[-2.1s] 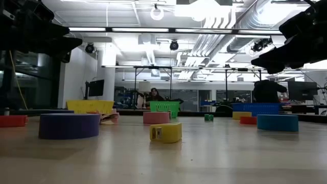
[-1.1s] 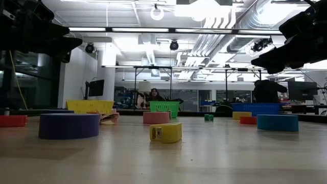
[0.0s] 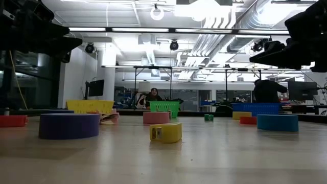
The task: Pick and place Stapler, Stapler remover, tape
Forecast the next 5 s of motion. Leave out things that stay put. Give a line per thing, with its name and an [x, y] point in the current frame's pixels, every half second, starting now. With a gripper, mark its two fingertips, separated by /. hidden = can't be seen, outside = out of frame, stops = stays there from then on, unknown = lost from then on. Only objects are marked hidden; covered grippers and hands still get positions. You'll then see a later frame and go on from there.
small red stapler: [249, 120] [249, 120] [249, 120] [249, 120] [249, 120] [249, 120] [249, 120] [249, 120] [249, 120] [248, 120] [237, 110]
robot's right gripper: [258, 62]/[250, 61] [254, 64]/[249, 62] [249, 60]/[247, 63] [248, 71]/[247, 73] [248, 92]/[248, 93] [256, 112]/[254, 111] [260, 120]/[257, 119] [264, 124]/[261, 124] [254, 126]/[253, 125] stops

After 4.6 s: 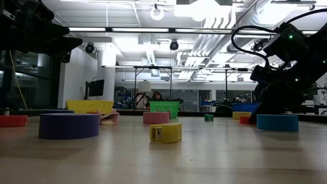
small red stapler: [248, 120] [234, 107] [220, 94] [199, 72] [179, 79] hidden hidden hidden hidden hidden hidden
robot's right gripper: [254, 128]/[253, 126] [251, 125]/[250, 124] [226, 102]/[225, 101] [199, 69]/[200, 68] [177, 80]/[177, 79] [168, 95]/[167, 94] [169, 101]/[168, 100] [173, 101]/[172, 99] [199, 88]/[199, 87] [223, 109]/[214, 108] [220, 118]/[209, 116]

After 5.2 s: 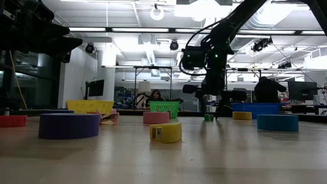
small green stapler: [209, 118] [209, 118] [210, 118] [194, 107] [168, 90] [159, 86] [163, 90] [166, 95] [168, 99] hidden hidden
robot's right gripper: [217, 119]/[206, 117] [215, 119]/[205, 118] [214, 119]/[209, 118] [198, 110]/[195, 109] [166, 91]/[163, 89] [161, 78]/[162, 77] [162, 88]/[163, 88] [166, 94]/[167, 94] [166, 95]/[168, 95] [171, 82]/[174, 83] [188, 55]/[190, 56]

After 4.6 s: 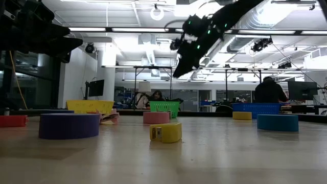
robot's right gripper: [174, 76]/[177, 76] [190, 52]/[192, 54] [217, 58]/[218, 61] [272, 73]/[271, 75] outside outside outside outside outside outside outside

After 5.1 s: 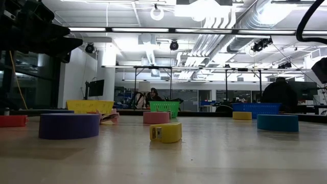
black staple remover: hidden hidden hidden [260, 77] [251, 83] [249, 91] [252, 95] [253, 101] hidden hidden hidden
robot's right gripper: outside outside outside [263, 81]/[264, 79] [251, 87]/[254, 85] [251, 97]/[254, 96] [252, 99]/[256, 97] [251, 100]/[258, 98] [250, 99]/[257, 97] [241, 78]/[247, 80] [250, 63]/[256, 68]

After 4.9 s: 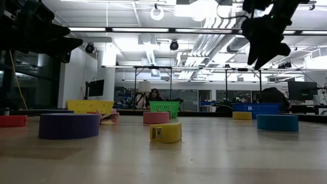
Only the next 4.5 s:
robot's right gripper: [250, 66]/[256, 69] [278, 64]/[283, 70] outside outside outside outside outside outside outside outside

